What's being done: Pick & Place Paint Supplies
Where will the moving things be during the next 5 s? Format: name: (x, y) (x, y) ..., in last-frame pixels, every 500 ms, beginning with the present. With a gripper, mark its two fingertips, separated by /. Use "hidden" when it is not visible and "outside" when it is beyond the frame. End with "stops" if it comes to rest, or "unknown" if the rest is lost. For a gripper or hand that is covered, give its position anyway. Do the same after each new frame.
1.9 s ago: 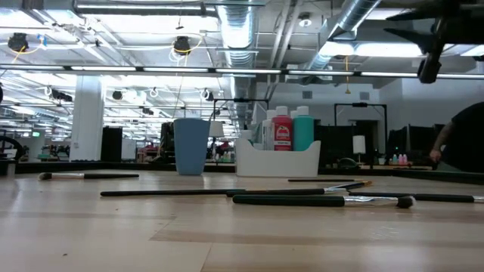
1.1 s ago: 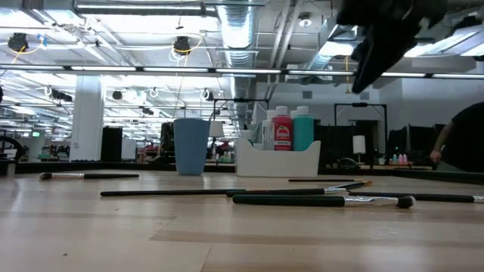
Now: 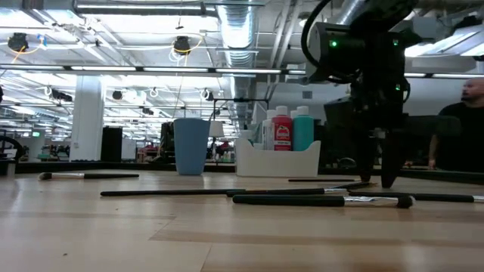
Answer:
black paintbrush with gold ferrule: (348, 187) (341, 184) (306, 166) (284, 176) (299, 177) (299, 177) (299, 177) (299, 177) (299, 177) (300, 177) (303, 177)
robot's left gripper: outside outside outside outside outside (206, 63)/(210, 56) (197, 29)/(201, 20) (194, 22)/(198, 12) stops
robot's right gripper: (381, 192)/(364, 187) (378, 193)/(377, 193) (340, 157)/(340, 157) (287, 97)/(287, 97) (323, 95)/(324, 95) (343, 119)/(346, 119) (337, 156)/(337, 155) (330, 175)/(331, 173) (329, 182)/(328, 181) (331, 189)/(331, 188) (336, 191)/(336, 191)

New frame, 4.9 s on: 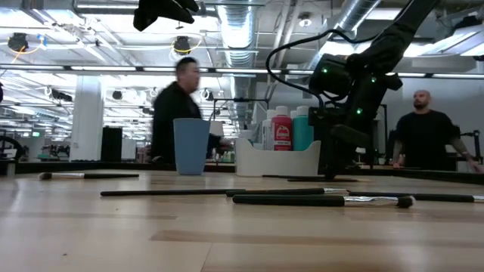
black paintbrush with gold ferrule: (301, 178) (312, 173) (311, 179) (315, 184) (322, 185) (324, 186) (324, 186) (321, 185) (314, 182) (269, 116) (216, 72)
thin black paintbrush with gold tip: (329, 181) (340, 182) (353, 186) (364, 189) stops
robot's left gripper: (194, 22)/(198, 12) (194, 21)/(198, 12) (206, 39)/(210, 24) (215, 59)/(220, 43) (268, 69)/(274, 50) (336, 115)/(346, 103) (338, 167)/(349, 165) (349, 190)/(357, 191) (343, 201)/(343, 201) (311, 117)/(311, 117) (226, 46)/(226, 46)
robot's right gripper: (336, 191)/(336, 191) (338, 176)/(338, 176) (329, 151)/(329, 151) (354, 150)/(353, 151) (400, 87)/(400, 93) (414, 77)/(414, 83) (430, 71)/(429, 78) (431, 74)/(431, 80) (430, 73)/(430, 79) (396, 65)/(398, 71) (368, 48)/(372, 55)

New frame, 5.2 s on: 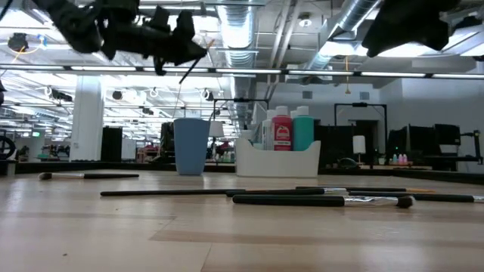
black paintbrush with gold ferrule: (197, 61) (201, 88) (204, 99) (197, 121) (198, 136) (200, 140) stops
thin black paintbrush with gold tip: (365, 190) (365, 190) (365, 190) (365, 190) (365, 190) (365, 190) (365, 190) (366, 189) (368, 188) (355, 162) (323, 135)
robot's left gripper: (208, 51)/(208, 51) (211, 79)/(211, 79) (213, 92)/(213, 92) (214, 96)/(216, 94) (219, 74)/(222, 69) (217, 32)/(217, 25) (200, 20)/(199, 8) (199, 25)/(199, 13) (199, 26)/(199, 14) (200, 30)/(200, 17) (225, 63)/(225, 48)
robot's right gripper: (363, 48)/(367, 55) (354, 50)/(358, 57) (354, 50)/(358, 57) (354, 50)/(358, 57) (385, 61)/(388, 69) (437, 109)/(439, 113) (416, 170)/(410, 168) (428, 205)/(415, 199) (417, 201)/(417, 201) (392, 166)/(392, 166) (351, 136)/(351, 136)

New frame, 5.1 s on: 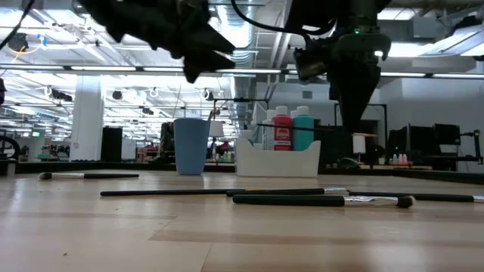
thin black paintbrush with gold tip: (317, 130) (305, 123) (296, 118) (293, 117) (293, 116) hidden hidden hidden hidden hidden hidden
robot's left gripper: (234, 66)/(234, 50) (255, 97)/(254, 85) (258, 109)/(256, 99) (257, 112)/(256, 106) (256, 109)/(256, 109) (256, 94)/(256, 94) outside outside outside outside outside
robot's right gripper: (348, 135)/(348, 135) (335, 129)/(335, 129) (325, 127)/(325, 127) (320, 125)/(320, 125) (319, 125)/(319, 125) (302, 69)/(305, 76) (288, 15)/(294, 26) outside/(249, 4) outside outside outside

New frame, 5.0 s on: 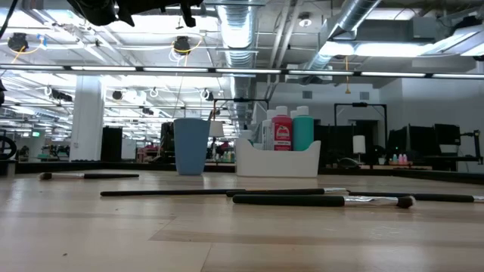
thin black paintbrush with gold tip: hidden hidden hidden hidden hidden (239, 13) (217, 61) (200, 104) (199, 119) (197, 134) (197, 140)
robot's left gripper: outside outside outside outside outside (196, 9)/outside outside outside (170, 22)/(173, 12) (103, 92)/(105, 84) (60, 155)/(63, 152)
robot's right gripper: outside outside outside outside outside outside (212, 54)/(212, 54) (204, 85)/(204, 85) (201, 89)/(207, 93) (209, 62)/(216, 68) (210, 62)/(217, 68)

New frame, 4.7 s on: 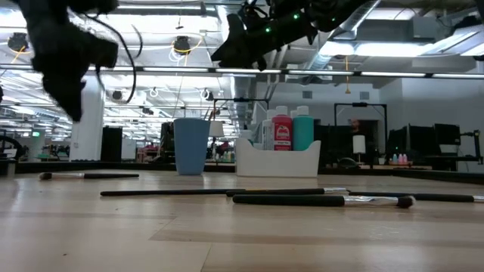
round black brush with silver ferrule: (89, 176) (89, 176) (90, 176) (86, 172) (115, 139) (145, 105) (174, 71) (178, 85) (183, 99) (186, 103) (188, 104)
robot's left gripper: (81, 121)/(83, 116) (54, 168)/(56, 165) (53, 179)/(54, 178) (49, 174)/(49, 174) (133, 89)/(133, 89) (169, 58)/(169, 58) (168, 54)/(168, 54) (182, 71)/(182, 71) (182, 79)/(182, 79) (188, 82)/(188, 82) (190, 78)/(190, 78)
robot's right gripper: (210, 58)/(218, 64) (210, 63)/(217, 69) (210, 63)/(217, 69) (214, 49)/(220, 55) (241, 11)/(246, 19) (250, 2)/(253, 11) outside/(252, 5) stops

